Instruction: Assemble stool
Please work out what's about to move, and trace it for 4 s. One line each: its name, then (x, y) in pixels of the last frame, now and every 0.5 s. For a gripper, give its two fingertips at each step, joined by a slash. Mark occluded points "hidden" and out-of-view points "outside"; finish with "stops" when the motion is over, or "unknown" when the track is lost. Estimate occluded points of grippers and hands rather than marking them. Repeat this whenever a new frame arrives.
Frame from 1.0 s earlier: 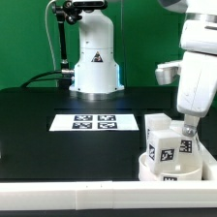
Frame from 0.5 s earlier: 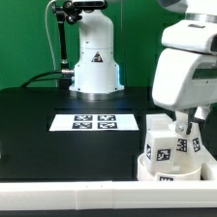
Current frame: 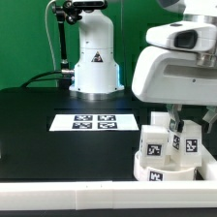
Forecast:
white round stool seat: (165, 166) (167, 165) (167, 165) (168, 165) (172, 169) (171, 168) (171, 165) (169, 167) (169, 167)
white stool leg: (186, 144) (190, 142) (190, 143) (192, 144) (199, 146) (200, 147) (198, 148) (195, 146) (195, 146)
white stool leg: (154, 147) (154, 145) (153, 144) (155, 145) (161, 150) (161, 148) (158, 144) (152, 146) (152, 146)
white stool leg: (162, 134) (165, 133) (166, 132) (168, 132) (168, 135) (169, 134) (172, 133) (168, 134) (168, 134)
gripper: (180, 131)/(200, 132) (181, 129)/(203, 132) (182, 128)/(203, 133) (186, 128)/(203, 135) (194, 131)/(201, 137) (200, 132)/(198, 137) (202, 133)/(196, 137) (195, 115)/(187, 122) (193, 115)/(185, 121)

